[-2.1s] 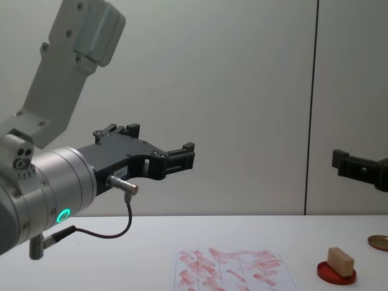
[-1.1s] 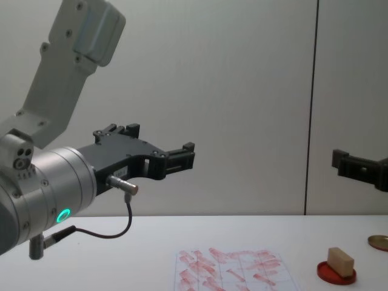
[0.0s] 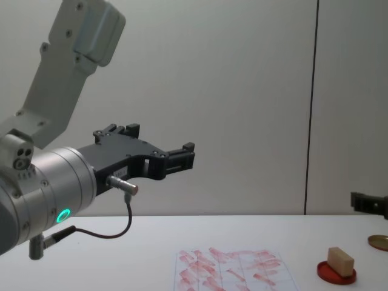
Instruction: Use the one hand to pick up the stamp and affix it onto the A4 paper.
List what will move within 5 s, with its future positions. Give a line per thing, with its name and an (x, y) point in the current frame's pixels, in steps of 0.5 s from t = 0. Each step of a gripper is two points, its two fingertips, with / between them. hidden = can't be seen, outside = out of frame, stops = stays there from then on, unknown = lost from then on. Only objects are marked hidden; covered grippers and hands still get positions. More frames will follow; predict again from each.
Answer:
wooden block stamp: (341, 262) (341, 262) (341, 262) (341, 262) (341, 262) (341, 262) (341, 263) (342, 266) (342, 253) (335, 226) (317, 224)
right gripper: (354, 199)/(387, 196) (350, 215)/(387, 211) (345, 230)/(387, 226) (334, 243)/(374, 237) (328, 251)/(363, 246) (331, 257)/(349, 253) (334, 262)/(345, 259) (334, 264)/(346, 261) (334, 251)/(346, 248) (328, 223)/(340, 220) (309, 220)/(321, 218)

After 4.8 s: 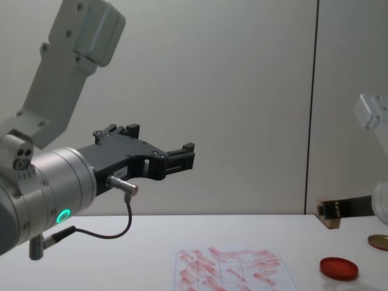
wooden block stamp: (327, 215) (301, 238) (278, 260) (273, 274) (269, 281) (267, 284) (268, 285) (270, 284) (273, 266) (280, 210) (302, 222)
paper with red marks: (235, 277) (235, 277) (235, 277) (235, 277) (233, 278) (232, 279) (234, 279) (236, 278) (239, 267) (239, 272) (239, 272)
right gripper: (320, 210)/(332, 208) (293, 235)/(305, 233) (270, 259)/(282, 256) (263, 274)/(276, 270) (259, 282)/(272, 278) (257, 284)/(271, 280) (258, 284)/(271, 281) (259, 285)/(273, 281) (264, 266)/(277, 263) (272, 212)/(284, 210) (293, 224)/(307, 221)

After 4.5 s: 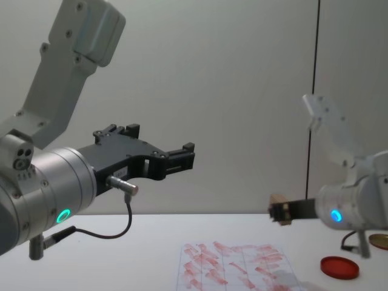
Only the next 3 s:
wooden block stamp: (280, 210) (302, 222) (325, 234) (347, 247) (347, 258) stops
right gripper: (272, 212)/(284, 210) (293, 224)/(307, 221) (315, 236)/(329, 233) (336, 247)/(351, 245) (322, 250)/(364, 246) (329, 216)/(374, 212) (335, 190)/(383, 185)

